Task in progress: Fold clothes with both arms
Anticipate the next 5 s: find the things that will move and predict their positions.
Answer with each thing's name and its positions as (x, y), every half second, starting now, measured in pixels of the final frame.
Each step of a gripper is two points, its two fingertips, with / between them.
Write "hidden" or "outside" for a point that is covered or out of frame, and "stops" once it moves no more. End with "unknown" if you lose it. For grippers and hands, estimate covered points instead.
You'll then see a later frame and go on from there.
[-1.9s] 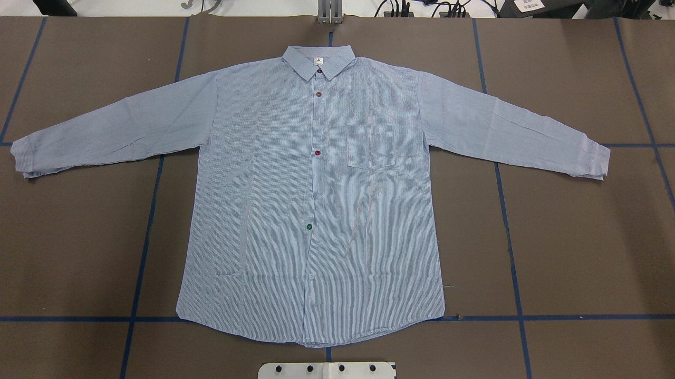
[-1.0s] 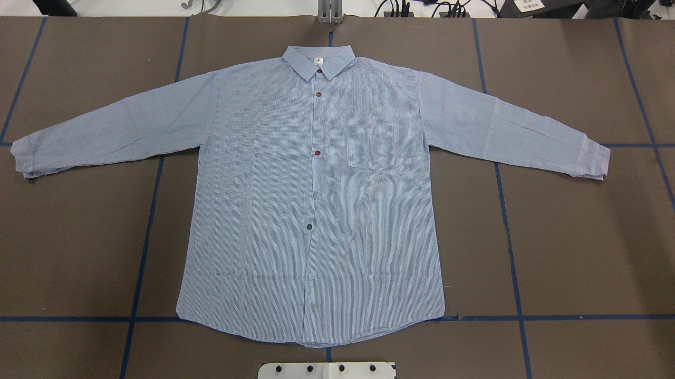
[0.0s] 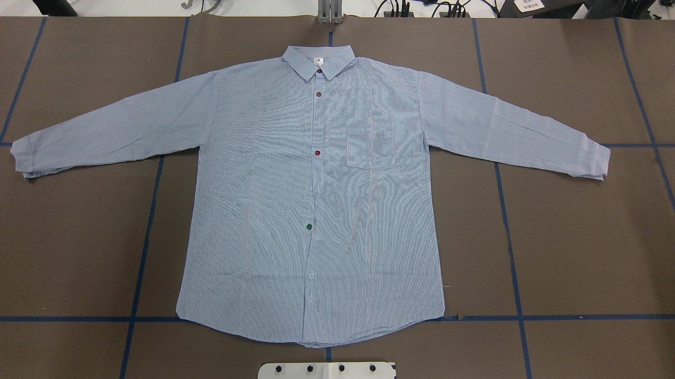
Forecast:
robot's right gripper: outside outside (640, 164)/outside (604, 163)/(636, 169) (598, 167)/(625, 172) (595, 173)/(620, 177) (592, 175)/(616, 179) (592, 175)/(610, 178) (599, 175)/(600, 175) (585, 154)/(585, 154) (484, 103)/(484, 103)

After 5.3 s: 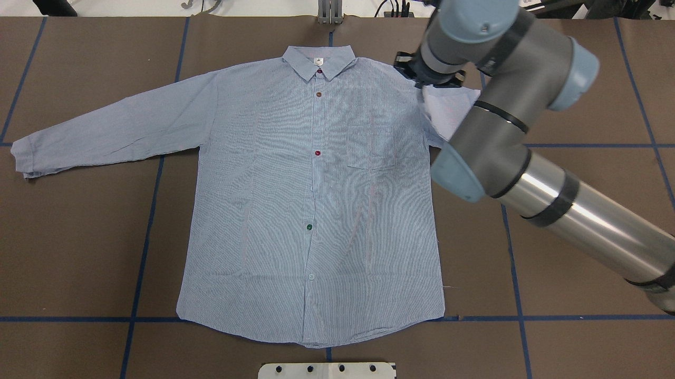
robot's left gripper: outside outside outside outside outside outside outside/(16, 156) (5, 159)/(35, 171) (17, 163)/(40, 171) (17, 165)/(37, 172) (33, 165)/(34, 165)
robot's right gripper: (413, 82)/(413, 82) (290, 70)/(290, 70) (229, 80)/(236, 82) (212, 74)/(249, 83) (285, 63)/(327, 71) (396, 64)/(442, 67) (547, 79)/(594, 72) (657, 93)/outside (667, 94)/outside stops

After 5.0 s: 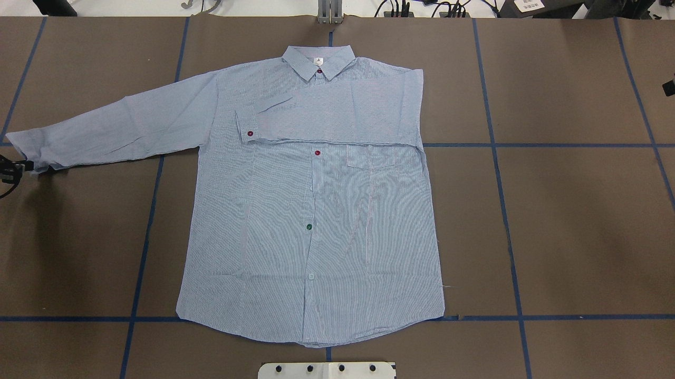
light blue striped shirt: (291, 191) (294, 191) (300, 193) (307, 195) (310, 198) stops
robot's left gripper: (33, 165)/(34, 165) (59, 145)/(60, 145) (116, 102)/(116, 102) (232, 94)/(233, 93) (324, 108)/(324, 108) (356, 129)/(357, 129) (353, 156)/(385, 155) (321, 156)/(363, 166) (267, 168)/(308, 186) (200, 191)/(240, 208) (158, 241)/(197, 250)
robot's right gripper: (667, 90)/outside (667, 91)/outside (667, 92)/outside (668, 93)/outside (668, 93)/outside (668, 93)/outside (667, 93)/outside (656, 89)/outside (581, 127)/(631, 134) (492, 196)/(541, 208) (455, 248)/(503, 260)

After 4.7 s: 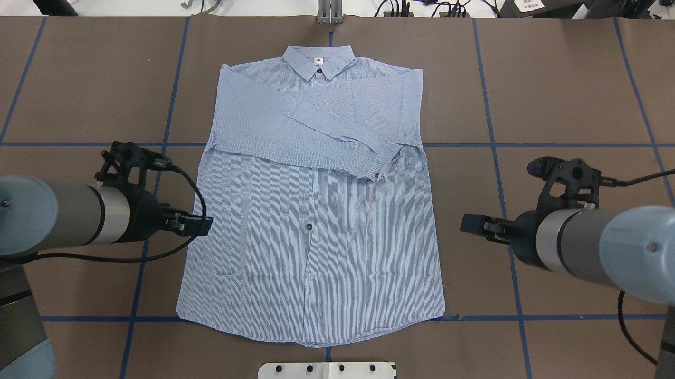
robot's left gripper: (174, 208)/(213, 221) (161, 268)/(201, 273) (163, 292)/(201, 295) (169, 299)/(200, 301) (177, 306)/(197, 307) (177, 309)/(197, 310) (187, 309)/(191, 310) (190, 309)/(191, 309) (195, 307)/(195, 307) (196, 300)/(197, 300) (196, 299)/(197, 299)
robot's right gripper: (470, 223)/(519, 236) (453, 255)/(500, 267) (451, 257)/(499, 269) (451, 258)/(499, 269) (450, 260)/(498, 272) (449, 263)/(497, 274) (449, 265)/(497, 276) (446, 273)/(493, 285) (442, 281)/(486, 292) (440, 291)/(478, 301) (440, 297)/(460, 303)

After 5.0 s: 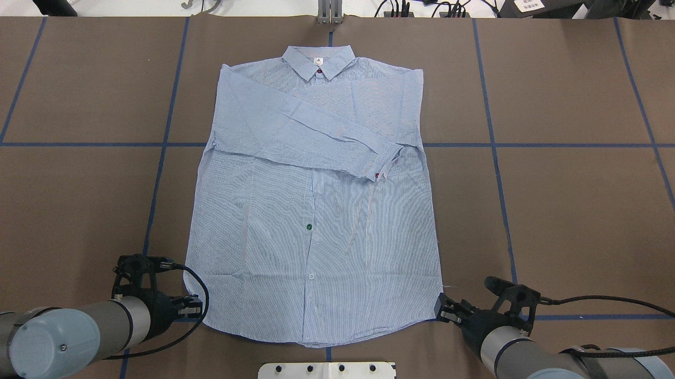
light blue striped shirt: (314, 201) (314, 201) (314, 201) (314, 201) (321, 203) (322, 235) (324, 234) (325, 199) (322, 179) (319, 172) (315, 164)
robot's left gripper: (196, 299)/(197, 299) (196, 298)/(197, 299) (196, 298)/(197, 298) (197, 298)/(197, 298) (203, 299)/(203, 300) (179, 336)/(180, 336) (191, 301)/(192, 301) (232, 202)/(233, 202) (219, 137)/(219, 137) (220, 116)/(220, 116) (207, 108)/(208, 108)
robot's right gripper: (440, 297)/(460, 303) (434, 301)/(454, 307) (432, 309)/(446, 314) (436, 312)/(437, 313) (448, 302)/(448, 302) (479, 320)/(479, 320) (490, 276)/(490, 277) (450, 191)/(450, 191) (439, 123)/(440, 123) (406, 94)/(407, 94) (414, 92)/(414, 92)

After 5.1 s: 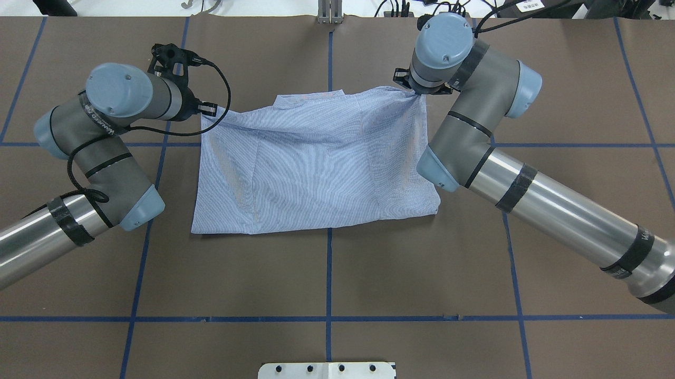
light blue striped shirt: (315, 163) (315, 164) (315, 164) (315, 164) (315, 164) (315, 164) (316, 164) (316, 163) (316, 158) (316, 143) (315, 127)
robot's left gripper: (206, 108)/(206, 108) (205, 104)/(211, 106) (180, 98)/(208, 111) (168, 153)/(200, 166) (195, 201)/(224, 208) (194, 208)/(219, 213) (200, 218)/(221, 222) (213, 223)/(214, 223) (199, 193)/(200, 193) (200, 124)/(201, 124) (217, 68)/(218, 68)
robot's right gripper: (417, 91)/(418, 91) (417, 88)/(418, 88) (414, 78)/(444, 84) (430, 83)/(469, 90) (431, 83)/(470, 90) (430, 85)/(469, 91) stops

